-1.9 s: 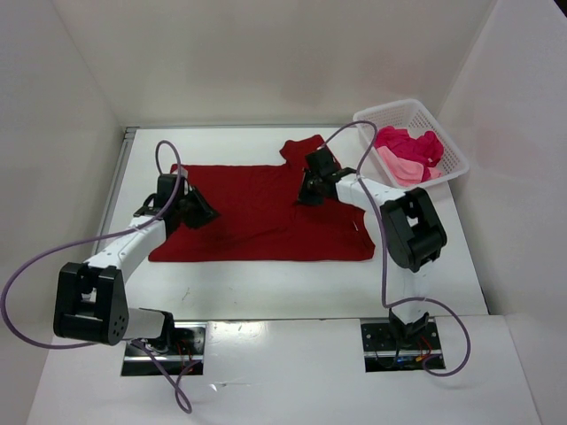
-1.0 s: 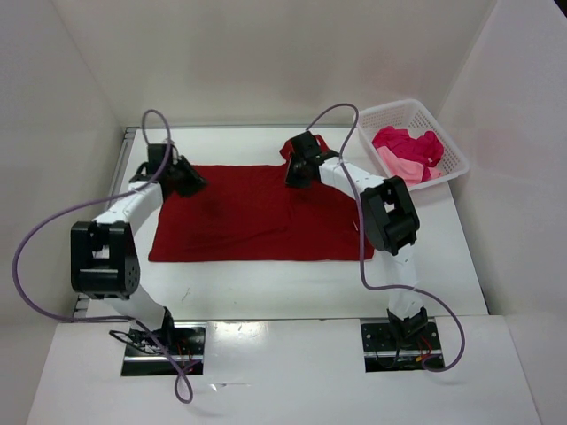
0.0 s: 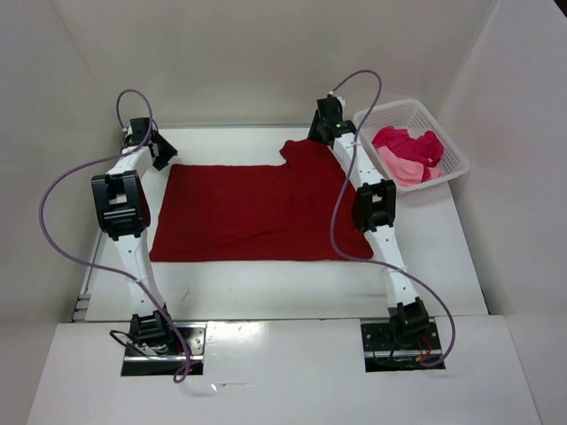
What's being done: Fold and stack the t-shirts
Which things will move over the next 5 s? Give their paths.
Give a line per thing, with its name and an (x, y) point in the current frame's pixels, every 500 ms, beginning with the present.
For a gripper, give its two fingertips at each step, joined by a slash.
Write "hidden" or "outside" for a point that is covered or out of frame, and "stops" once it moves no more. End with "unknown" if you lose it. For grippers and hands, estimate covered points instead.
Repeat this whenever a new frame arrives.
dark red t-shirt: (265, 209) (265, 208) (265, 207) (265, 206) (265, 207) (263, 210) (262, 216) (263, 223) stops
left gripper: (177, 153)/(162, 169) (176, 155)/(166, 167) (175, 158)/(169, 165) (175, 160)/(172, 163) (175, 164)/(172, 166) (175, 165)/(173, 168) (171, 179)/(168, 182) (164, 195)/(162, 198) (167, 199)/(160, 206) (174, 195)/(161, 209) (188, 201)/(175, 213)
right gripper: (308, 138)/(319, 143) (311, 134)/(319, 139) (314, 131)/(319, 134) (316, 128)/(319, 132) (316, 133)/(319, 137) (326, 147)/(330, 151) (344, 178)/(347, 181) (357, 204)/(360, 208) (356, 216)/(361, 222) (347, 211)/(357, 221) (311, 201)/(325, 206)

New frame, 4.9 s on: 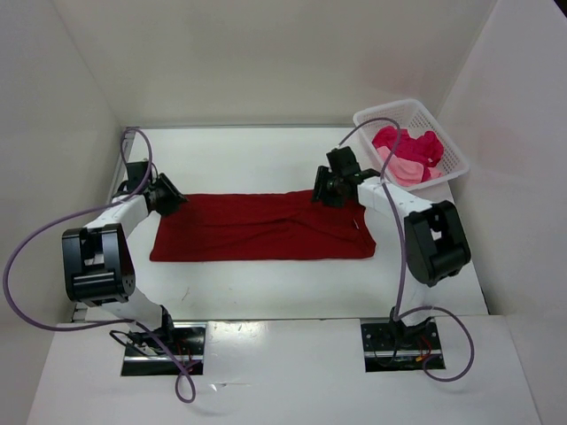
left gripper: (188, 201)/(175, 212) (190, 204)/(177, 216) (189, 203)/(176, 214) (190, 203)/(176, 214) (192, 204)/(179, 216) (195, 209)/(181, 220) (175, 208)/(165, 224) (199, 197)/(186, 211) (187, 195)/(174, 210) (189, 192)/(176, 206) (209, 190)/(195, 199)
right gripper: (312, 201)/(326, 205) (306, 203)/(318, 206) (305, 212)/(312, 214) (297, 230)/(303, 232) (301, 245)/(307, 248) (310, 244)/(318, 248) (312, 247)/(322, 251) (329, 207)/(337, 212) (343, 196)/(348, 201) (329, 200)/(334, 205) (301, 212)/(306, 216)

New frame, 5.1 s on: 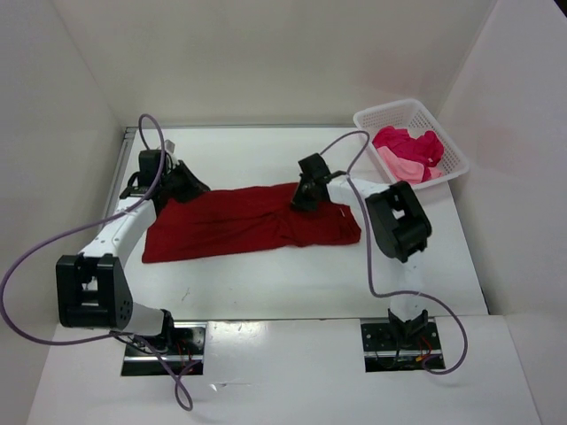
dark red t-shirt: (253, 220) (244, 209) (235, 199) (227, 189) (227, 189) (229, 192) (255, 217) (271, 226) (270, 223) (268, 214) (268, 214)
left gripper: (210, 189)/(196, 199) (203, 186)/(188, 197) (195, 183)/(180, 195) (190, 182)/(174, 195) (197, 191)/(179, 205) (200, 191)/(181, 205) (226, 194)/(211, 203) (250, 170)/(236, 177) (257, 156)/(248, 161) (247, 159)/(235, 168) (233, 217)/(223, 225)
right gripper: (291, 205)/(297, 209) (271, 215)/(279, 220) (250, 226)/(261, 231) (228, 235)/(241, 240) (196, 231)/(206, 239) (199, 233)/(207, 240) (265, 260)/(269, 264) (299, 267)/(305, 271) (303, 262)/(314, 267) (303, 261)/(315, 266) (295, 280)/(308, 285)

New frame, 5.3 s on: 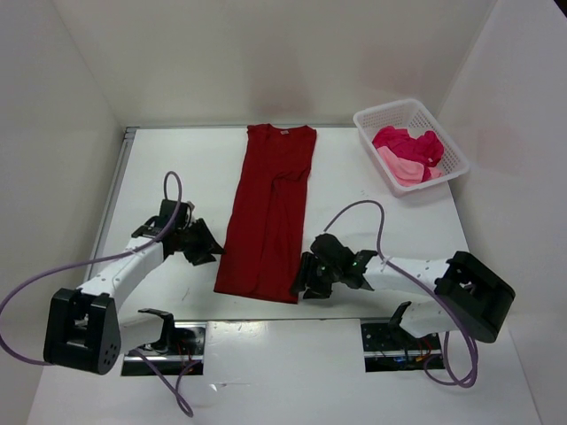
dark red t-shirt: (268, 214) (268, 214) (268, 214) (268, 214) (272, 214) (275, 215) (275, 215) (276, 193) (278, 184) stops
left gripper: (225, 252)/(215, 260) (225, 267)/(216, 276) (226, 282)/(218, 291) (226, 282)/(214, 295) (227, 281)/(215, 292) (234, 281)/(224, 291) (233, 289)/(230, 293) (237, 242)/(234, 246) (243, 193)/(240, 197) (246, 178)/(239, 184) (246, 181)/(237, 187)
right gripper: (291, 291)/(303, 297) (293, 293)/(303, 299) (295, 294)/(302, 301) (293, 295)/(298, 299) (302, 294)/(306, 297) (308, 296)/(312, 299) (307, 295)/(311, 299) (314, 244)/(317, 248) (314, 199)/(318, 202) (310, 182)/(315, 186) (305, 178)/(313, 182)

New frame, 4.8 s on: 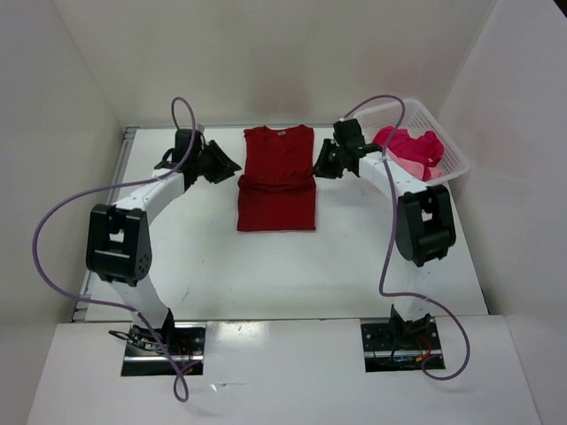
dark red t-shirt: (277, 180) (277, 180) (277, 180) (277, 180) (277, 180) (279, 187) (281, 197) (283, 207) (284, 197) (285, 186) (285, 186)
left gripper: (241, 168)/(232, 175) (257, 206)/(248, 212) (254, 216)/(242, 224) (246, 223)/(235, 233) (245, 229)/(239, 234) (244, 223)/(241, 226) (244, 214)/(240, 217) (244, 205)/(240, 209) (245, 180)/(239, 186) (253, 158)/(243, 168) (278, 170)/(266, 180)
right gripper: (312, 174)/(320, 177) (292, 188)/(300, 191) (285, 184)/(292, 187) (301, 190)/(311, 195) (310, 216)/(319, 222) (315, 221)/(322, 227) (319, 216)/(325, 221) (324, 211)/(327, 215) (319, 182)/(323, 186) (312, 154)/(317, 158) (296, 156)/(304, 159)

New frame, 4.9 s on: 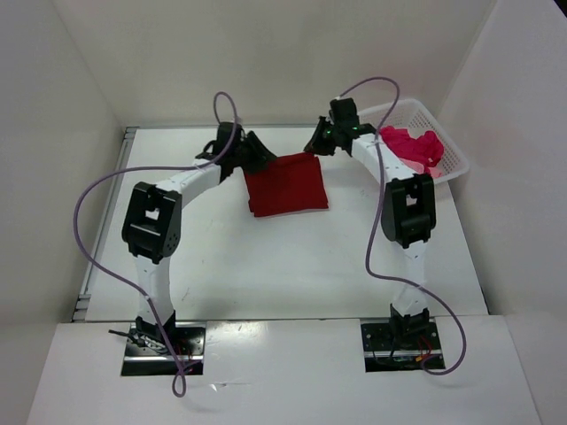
dark red t-shirt: (285, 186) (284, 190) (282, 195) (282, 194) (282, 194) (282, 194) (286, 189) (212, 153) (165, 158) (159, 160) (159, 160)
left gripper: (276, 158)/(265, 169) (276, 195)/(264, 205) (270, 191)/(258, 201) (265, 174)/(252, 185) (253, 170)/(240, 182) (252, 189)/(238, 200) (264, 191)/(254, 196) (195, 152)/(190, 157) (155, 168)/(148, 178) (137, 161)/(128, 180) (178, 183)/(165, 198)
right gripper: (304, 151)/(312, 154) (286, 163)/(293, 165) (295, 157)/(304, 161) (303, 169)/(313, 173) (307, 198)/(315, 202) (311, 187)/(321, 192) (318, 195)/(328, 201) (321, 211)/(330, 217) (320, 216)/(330, 222) (321, 216)/(332, 222) (346, 194)/(357, 202)

